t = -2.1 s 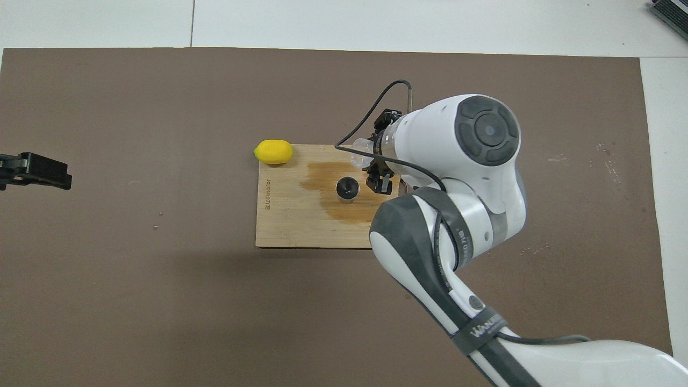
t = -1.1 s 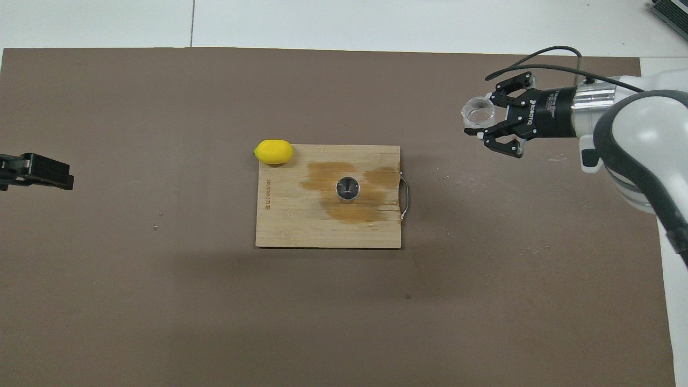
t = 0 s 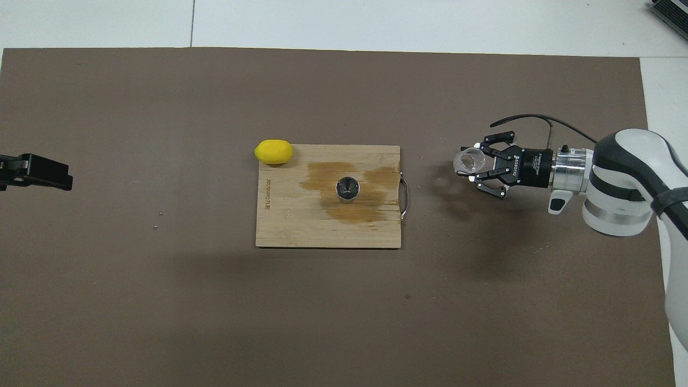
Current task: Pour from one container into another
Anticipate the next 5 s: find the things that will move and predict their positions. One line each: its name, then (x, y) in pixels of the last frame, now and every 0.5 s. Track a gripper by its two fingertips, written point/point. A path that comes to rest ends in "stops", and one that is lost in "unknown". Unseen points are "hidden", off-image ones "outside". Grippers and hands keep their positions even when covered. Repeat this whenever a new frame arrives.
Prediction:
small clear plastic cup: (469, 161) (463, 178) (473, 180) (479, 182) (485, 184) (485, 187) stops
robot's right gripper: (457, 171)/(460, 150) (450, 187)/(453, 167) (463, 188)/(466, 168) (467, 190)/(470, 170) (475, 193)/(478, 173) (474, 194)/(477, 175) (472, 197)/(475, 177) (473, 197)/(475, 178) (474, 200)/(478, 175) (477, 207)/(482, 171) (473, 212)/(476, 175)

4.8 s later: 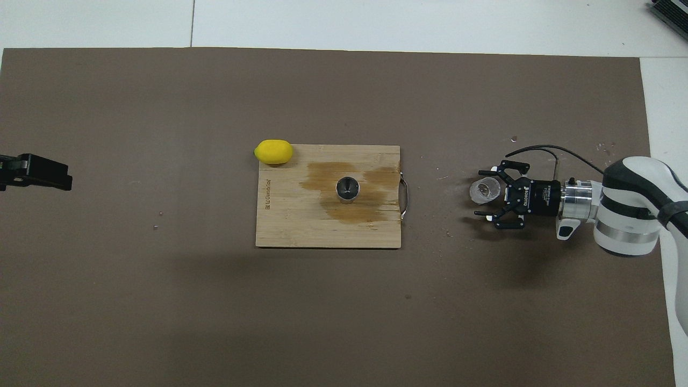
robot's right gripper: (474, 210)/(477, 173) (474, 213)/(476, 175) (487, 213)/(487, 173) (513, 220)/(505, 179) (544, 201)/(531, 161) (570, 187)/(536, 158) (601, 182)/(554, 160) (646, 198)/(588, 182) (652, 194)/(593, 182) (654, 198)/(594, 187) (662, 197)/(601, 186)

